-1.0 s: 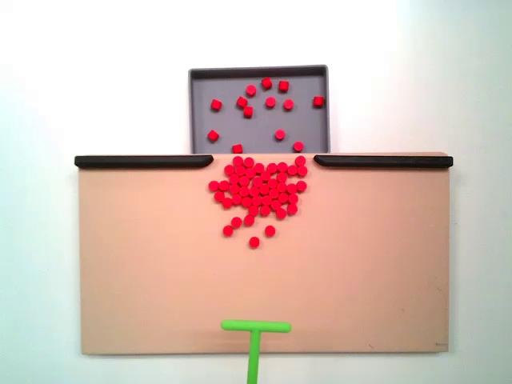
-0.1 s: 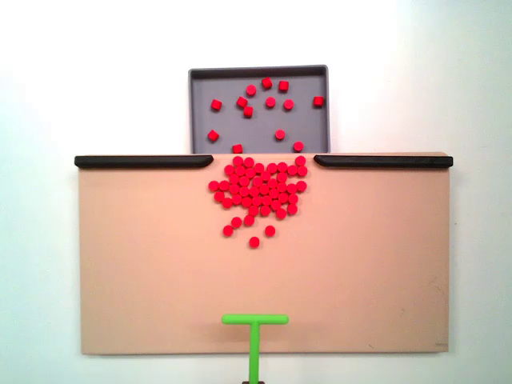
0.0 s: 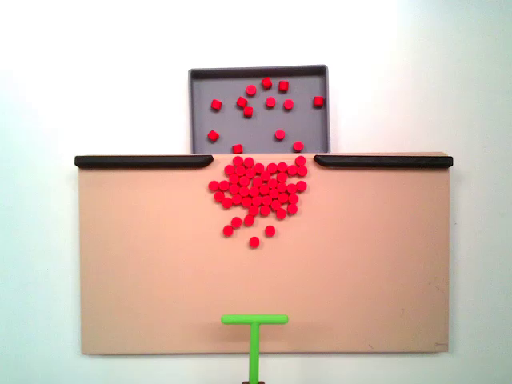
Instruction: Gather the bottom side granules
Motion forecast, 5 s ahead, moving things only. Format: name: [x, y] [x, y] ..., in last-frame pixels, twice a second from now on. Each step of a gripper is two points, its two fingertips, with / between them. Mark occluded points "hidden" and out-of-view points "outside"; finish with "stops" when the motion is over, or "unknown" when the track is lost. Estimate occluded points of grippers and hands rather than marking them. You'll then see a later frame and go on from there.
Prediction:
green T-shaped pusher with brown handle: [254, 364] [256, 364] [251, 359] [251, 341] [252, 323] [253, 306] [254, 295] [256, 283] [257, 272] [259, 266] [261, 260]
black robot gripper: outside outside outside outside outside [237, 336]/[268, 338] [239, 324]/[270, 325] [241, 312]/[272, 313] [243, 301]/[274, 302] [244, 295]/[275, 297] [245, 289]/[275, 292]

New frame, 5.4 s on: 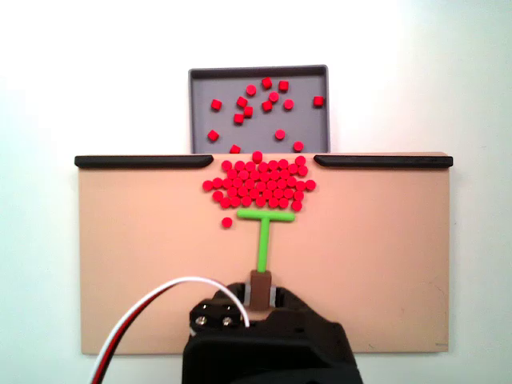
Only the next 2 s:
green T-shaped pusher with brown handle: [262, 255] [251, 304] [244, 333] stops
black robot gripper: [246, 284]/[276, 288] [233, 336]/[267, 338] [225, 366]/[262, 369] stops

